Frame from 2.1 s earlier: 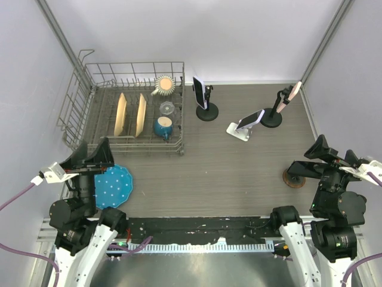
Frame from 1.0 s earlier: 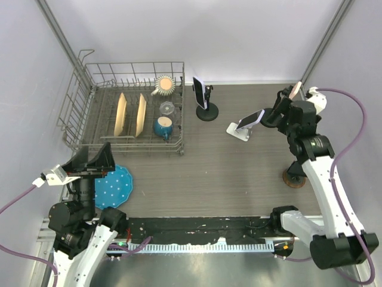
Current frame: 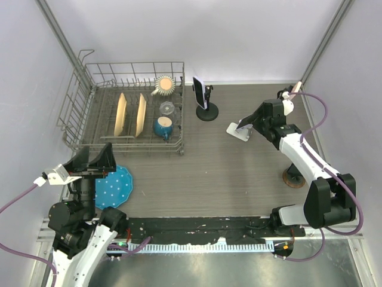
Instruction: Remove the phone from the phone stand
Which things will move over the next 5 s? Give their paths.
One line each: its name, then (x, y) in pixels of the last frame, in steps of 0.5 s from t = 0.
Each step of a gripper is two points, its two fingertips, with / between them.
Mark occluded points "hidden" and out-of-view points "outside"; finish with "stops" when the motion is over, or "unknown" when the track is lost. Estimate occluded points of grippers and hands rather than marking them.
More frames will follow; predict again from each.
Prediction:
phone in lavender case: (250, 120) (250, 120) (252, 114) (232, 126) (211, 156) (201, 165) (199, 168) (198, 172) (198, 173) (196, 174) (184, 178)
robot's left gripper: (88, 145)/(109, 141) (89, 144)/(111, 142) (98, 142)/(120, 143) (137, 131)/(158, 136) (179, 149)/(196, 166) (188, 159)/(201, 180) (193, 159)/(207, 179) (192, 158)/(207, 177) (193, 160)/(207, 178) (195, 163)/(206, 178) (175, 169)/(191, 179)
robot's right gripper: (250, 119)/(259, 126) (255, 121)/(257, 123) (258, 118)/(260, 120) (241, 127)/(244, 128) (222, 155)/(224, 155) (209, 164)/(211, 164) (209, 167)/(210, 166) (209, 169)/(211, 169) (209, 170)/(211, 170) (209, 170)/(210, 169) (211, 167)/(222, 166)

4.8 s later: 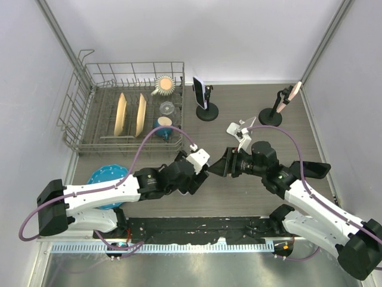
phone in lavender case: (192, 176) (164, 184) (155, 187) stops
robot's left gripper: (186, 166)/(200, 179) (155, 176)/(172, 180) (147, 184)/(164, 184) (149, 186)/(166, 187) (149, 186)/(169, 186) (150, 176)/(171, 175) (136, 155)/(158, 158) (129, 152)/(151, 157) (129, 153)/(150, 159) (131, 154)/(152, 160) (133, 154)/(155, 161)
robot's right gripper: (208, 169)/(215, 168) (223, 159)/(239, 160) (235, 157)/(252, 159) (238, 157)/(255, 159) (243, 156)/(260, 159) (262, 148)/(283, 153) (281, 139)/(307, 148) (288, 140)/(312, 151) (324, 152)/(341, 172) (316, 159)/(327, 177) (319, 161)/(325, 171)

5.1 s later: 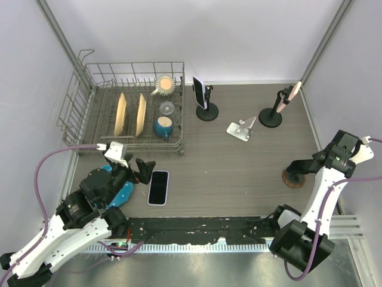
black phone: (308, 167) (306, 163) (306, 147) (267, 145) (245, 163) (235, 168) (230, 171) (226, 172) (222, 173) (217, 177) (203, 181)
robot's left gripper: (134, 154)/(155, 161) (135, 154)/(156, 161) (140, 155)/(160, 164) (162, 157)/(179, 171) (196, 168)/(210, 188) (214, 169)/(226, 191) (219, 164)/(232, 185) (217, 163)/(231, 183) (210, 164)/(226, 182) (209, 170)/(220, 184) (204, 173)/(216, 187)
robot's right gripper: (320, 161)/(325, 171) (322, 158)/(323, 161) (320, 140)/(322, 143) (277, 135)/(280, 136) (253, 151)/(255, 152) (241, 158)/(242, 159) (233, 161)/(235, 161) (225, 164)/(227, 164) (222, 165)/(223, 165) (220, 165)/(221, 165) (216, 165)/(225, 166)

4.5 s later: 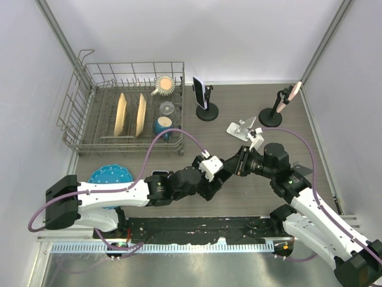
black phone: (216, 178) (201, 182) (187, 186) (180, 186) (178, 188) (178, 189) stops
robot's left gripper: (208, 170)/(220, 185) (202, 173)/(215, 187) (177, 179)/(194, 185) (172, 180)/(189, 182) (170, 184)/(187, 185) (170, 186)/(187, 188) (170, 188)/(187, 189) (171, 189)/(187, 190) (170, 189)/(188, 190) (170, 184)/(191, 184) (153, 154)/(176, 155)
robot's right gripper: (220, 165)/(221, 165) (217, 165)/(227, 166) (236, 159)/(253, 163) (245, 159)/(262, 165) (246, 160)/(262, 166) (245, 160)/(262, 166) (245, 160)/(262, 167) (245, 160)/(262, 167) (246, 160)/(262, 167) (246, 161)/(263, 167) (247, 154)/(267, 157)

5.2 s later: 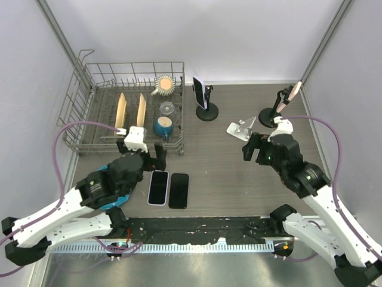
grey stand with round wooden base: hidden (295, 176) (295, 176) (295, 176) (295, 176) (295, 174) (290, 169) (287, 165) (287, 165) (287, 165) (283, 154)
robot's left gripper: (142, 146)/(166, 150) (133, 147)/(157, 153) (129, 147)/(153, 152) (129, 148)/(151, 152) (131, 148)/(153, 153) stops
robot's right gripper: (244, 149)/(265, 150) (271, 118)/(290, 128) (280, 142)/(297, 155) (284, 159)/(293, 166) (286, 162)/(291, 165) (288, 163)/(289, 165) (286, 160)/(286, 160) (280, 136)/(280, 136) (292, 135)/(308, 146) (292, 156)/(303, 170) (286, 151)/(286, 151)

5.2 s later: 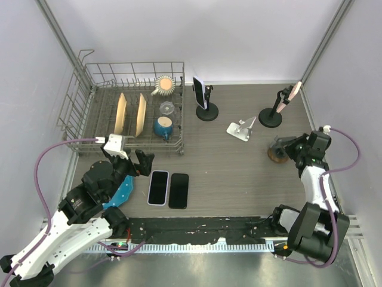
grey stand with round wooden base: (281, 149) (265, 131) stops
pink phone: (289, 97) (289, 97) (289, 97) (289, 97) (290, 98) hidden (300, 142) (279, 148) (264, 153) (259, 154) (256, 155)
black clamp stand with round base: (274, 110) (274, 110) (274, 110) (274, 110) (275, 110) (299, 125) (289, 148) (263, 160) (247, 164) (245, 167) (242, 167)
robot's left gripper: (131, 149)/(153, 153) (131, 149)/(153, 153) (131, 149)/(153, 153) (132, 149)/(154, 153) (132, 149)/(154, 153) (132, 149)/(154, 153) (135, 149)/(156, 154) (150, 152)/(169, 161) (176, 153)/(193, 165) (226, 145)/(238, 163) (244, 151)/(250, 166)
robot's right gripper: (282, 144)/(282, 144) (267, 126)/(267, 126) (267, 119)/(279, 130) (289, 89)/(305, 100) (294, 90)/(301, 94) (319, 103)/(322, 105) (315, 125)/(318, 127) (282, 138)/(285, 139) (269, 145)/(271, 145) (262, 147)/(264, 146) (258, 148)/(260, 147)

